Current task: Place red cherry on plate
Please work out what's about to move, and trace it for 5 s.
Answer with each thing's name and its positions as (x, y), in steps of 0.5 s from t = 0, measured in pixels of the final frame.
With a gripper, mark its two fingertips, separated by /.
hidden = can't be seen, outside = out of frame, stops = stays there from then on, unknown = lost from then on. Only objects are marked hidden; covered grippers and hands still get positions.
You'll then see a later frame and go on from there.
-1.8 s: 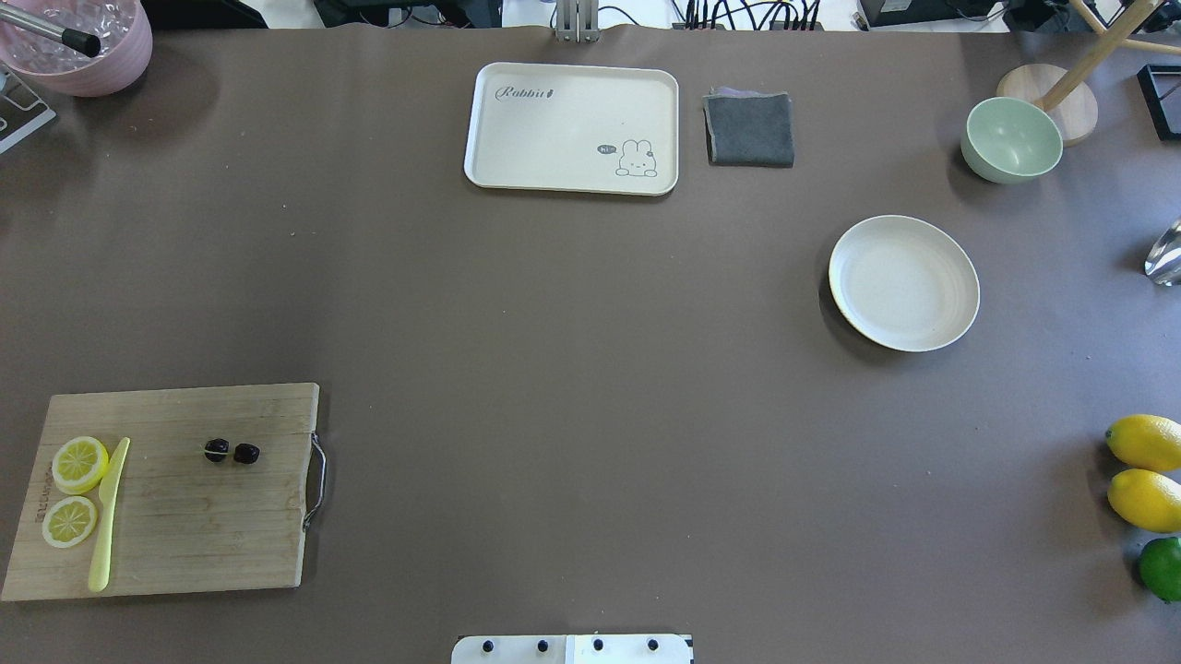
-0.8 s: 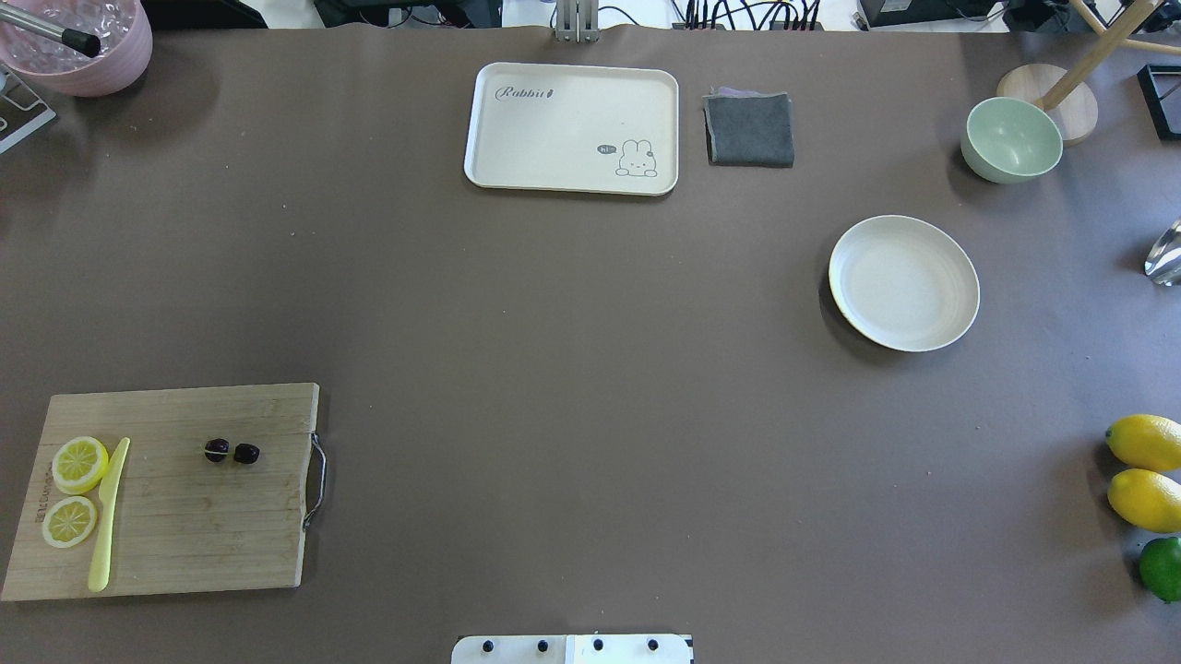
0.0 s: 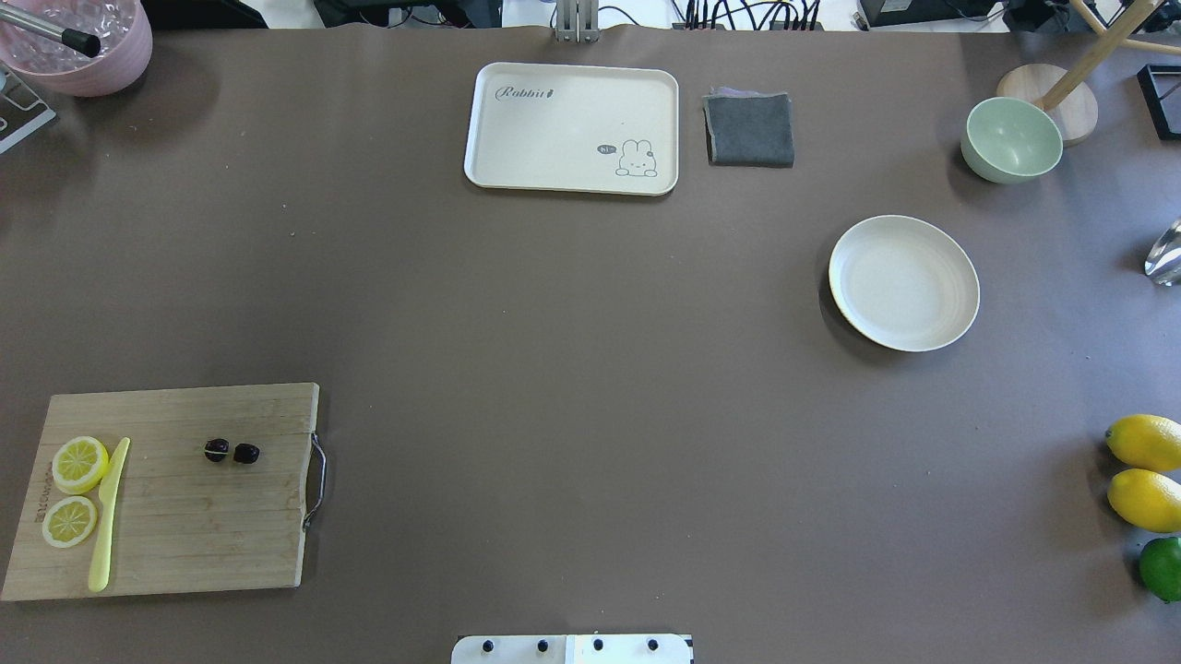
round cream plate: (904, 282) (904, 282) (904, 282) (904, 282) (904, 282) (904, 282) (903, 283) (888, 282) (809, 274) (691, 273) (593, 305)
robot's left gripper: outside outside outside outside outside outside outside outside outside outside (8, 185)/(69, 193)
robot's right gripper: outside outside (1052, 257)/(1119, 264) (932, 274)/(989, 281) (949, 294)/(991, 300) (966, 294)/(1002, 300) (969, 292)/(977, 294) (962, 288)/(965, 289) (907, 273)/(909, 273) (736, 291)/(739, 292) (667, 322)/(671, 323)

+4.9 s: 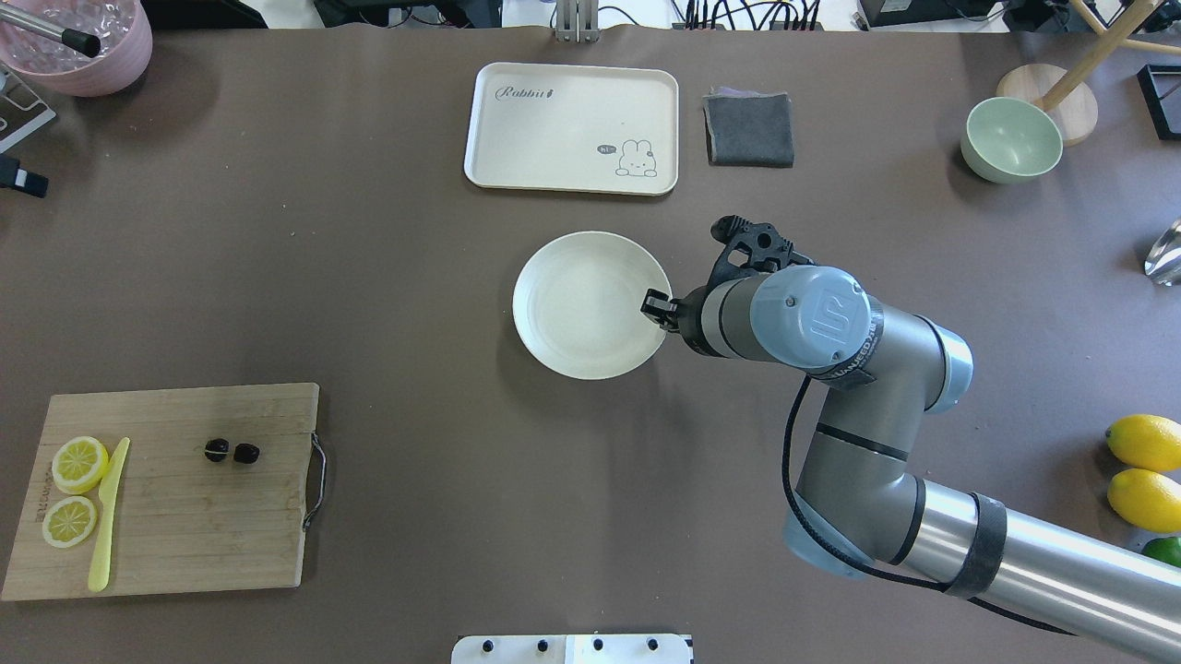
pair of dark red cherries: (231, 452) (231, 452) (231, 452) (231, 452) (231, 452) (217, 442) (257, 414) (349, 369) (495, 306) (558, 306) (561, 315)
robot's left gripper: outside/(56, 191) (107, 244)/(164, 244) (190, 347)/(249, 354) (201, 413)/(244, 423) (200, 434)/(236, 443) (212, 438)/(219, 439) (224, 422)/(226, 422) (363, 360)/(365, 360) (494, 304)/(496, 304) (544, 292)/(563, 289) (512, 291)/(576, 281)
robot's right gripper: (669, 320)/(672, 322) (654, 300)/(701, 318) (751, 208)/(820, 227) (852, 153)/(927, 167) (865, 155)/(940, 168) (866, 156)/(942, 169) (866, 156)/(941, 169) (911, 157)/(987, 166) (1047, 171)/(1123, 172) (1168, 236)/outside outside

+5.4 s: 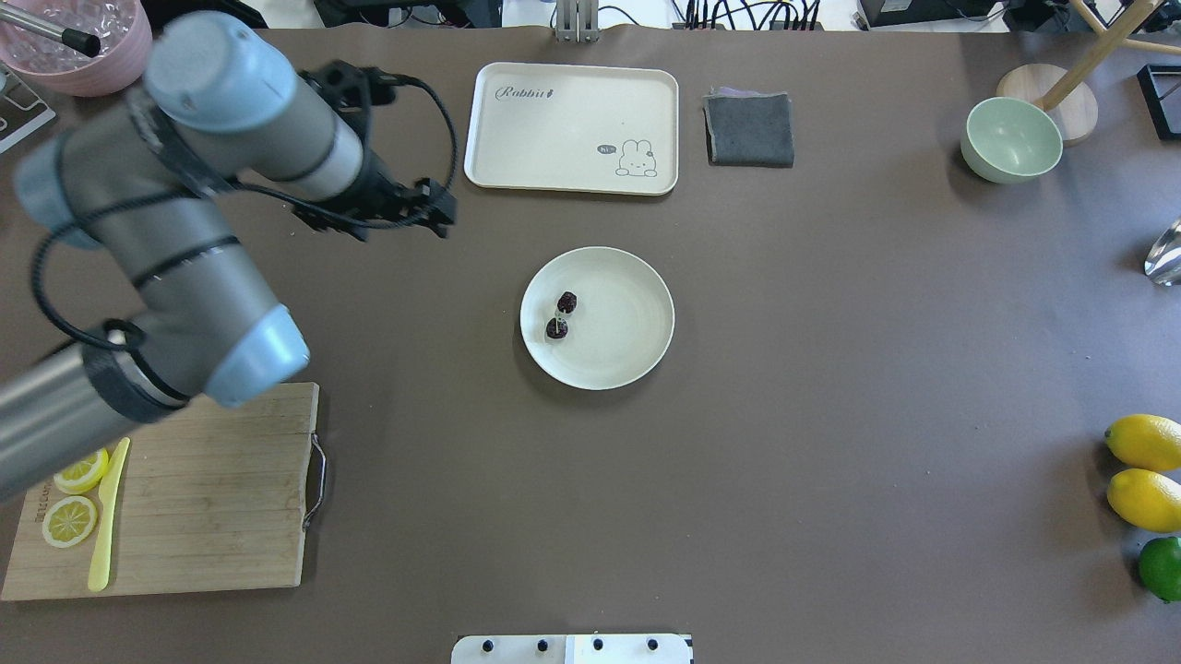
robot's left gripper: (378, 233)/(449, 230) (63, 115)/(145, 134) outside outside outside outside stops

